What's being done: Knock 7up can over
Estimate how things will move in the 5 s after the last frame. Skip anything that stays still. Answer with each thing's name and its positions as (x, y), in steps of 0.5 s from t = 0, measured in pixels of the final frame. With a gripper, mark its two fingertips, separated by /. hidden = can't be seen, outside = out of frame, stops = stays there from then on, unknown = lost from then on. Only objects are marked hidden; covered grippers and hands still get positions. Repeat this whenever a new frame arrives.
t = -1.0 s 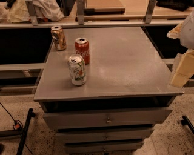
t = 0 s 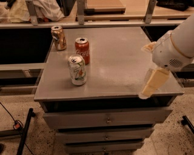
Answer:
white and green 7up can: (77, 70) (77, 70) (77, 70) (77, 70) (77, 70) (77, 70) (75, 72) (71, 75) (67, 79) (69, 78) (80, 72)
robot gripper: (142, 97)/(142, 49) (117, 96)/(120, 53) (101, 93)/(107, 54) (92, 90)/(99, 53) (85, 89)/(93, 54) (80, 89)/(88, 54) (73, 87)/(80, 58) (65, 84)/(72, 63) (61, 84)/(66, 66) (63, 82)/(67, 66) (74, 77)/(77, 62)

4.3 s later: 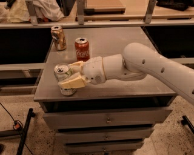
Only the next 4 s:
white and green 7up can: (65, 80) (76, 74) (87, 68) (98, 63) (110, 62) (116, 63) (117, 62) (118, 62) (121, 66)
robot gripper: (59, 84)/(64, 67) (70, 79)/(74, 63) (81, 73)/(83, 59) (93, 70)/(94, 56) (108, 70)/(107, 57) (115, 72)/(113, 58) (121, 77)/(116, 53) (125, 82)/(117, 49) (125, 82)/(119, 50)

